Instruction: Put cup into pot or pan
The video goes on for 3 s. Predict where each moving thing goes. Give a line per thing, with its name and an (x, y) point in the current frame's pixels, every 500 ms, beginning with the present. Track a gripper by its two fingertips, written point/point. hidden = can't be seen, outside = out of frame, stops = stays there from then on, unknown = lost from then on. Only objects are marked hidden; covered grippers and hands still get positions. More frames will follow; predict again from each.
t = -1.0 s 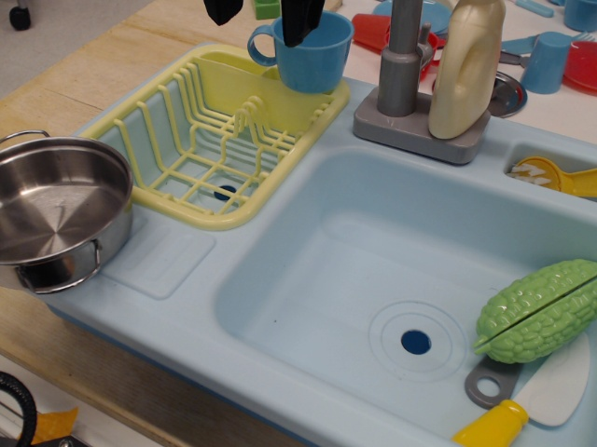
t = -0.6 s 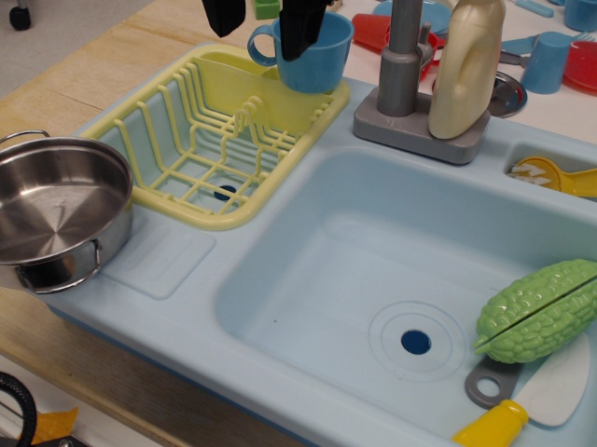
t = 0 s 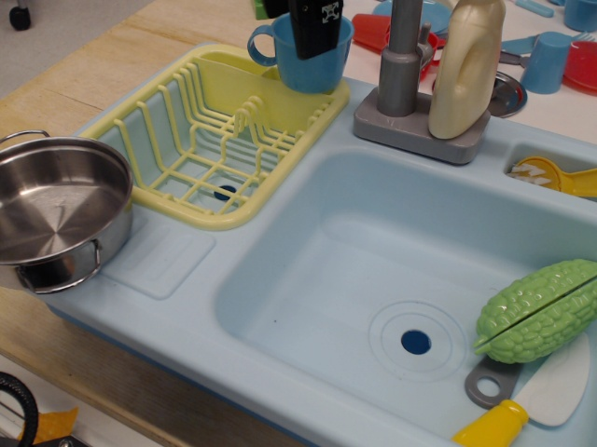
blue cup with handle: (309, 51) (312, 47) (314, 44) (265, 33) (152, 33) (60, 80) (24, 154)
black robot gripper: (275, 17)/(311, 57) (296, 44)/(322, 73) (317, 72)/(333, 88) (272, 58)/(291, 69) (170, 61)/(196, 71) (89, 114)/(120, 124) (58, 179)/(91, 191)

